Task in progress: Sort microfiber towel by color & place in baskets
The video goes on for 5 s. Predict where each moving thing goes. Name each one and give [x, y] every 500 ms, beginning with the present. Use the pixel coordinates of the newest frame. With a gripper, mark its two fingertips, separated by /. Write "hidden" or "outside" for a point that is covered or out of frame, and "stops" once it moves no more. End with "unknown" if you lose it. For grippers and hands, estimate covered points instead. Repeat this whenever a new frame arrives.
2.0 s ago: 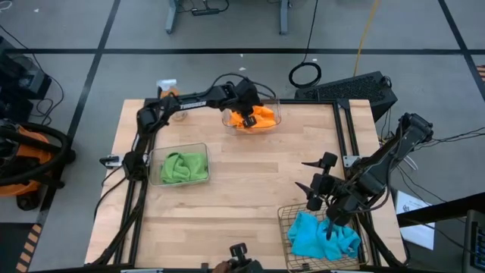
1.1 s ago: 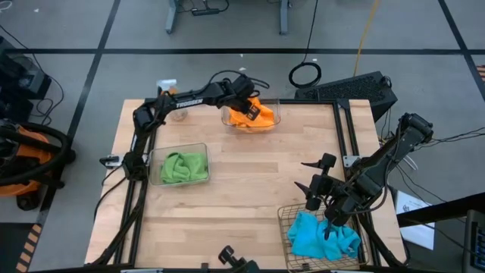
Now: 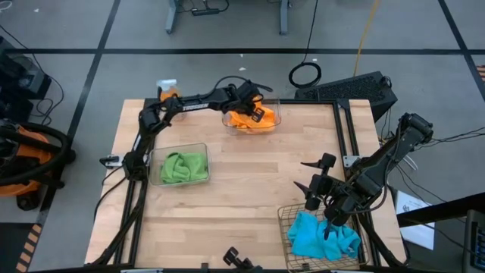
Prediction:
robot's left gripper: [251, 108]/[252, 108] [261, 122]/[262, 123] [239, 151]/[240, 153] [222, 162]/[222, 162] [207, 167]/[207, 167] [199, 175]/[199, 175] [197, 170]/[197, 170] [197, 171]/[197, 171] [198, 172]/[198, 172] [195, 171]/[195, 171] [190, 170]/[190, 170]
robot's right gripper: [295, 181]/[301, 164] [295, 171]/[299, 159] [301, 171]/[301, 170] [299, 175]/[299, 175] [307, 176]/[307, 176] [306, 178]/[306, 178] [307, 187]/[307, 187] [307, 186]/[307, 186] [302, 174]/[302, 174] stops

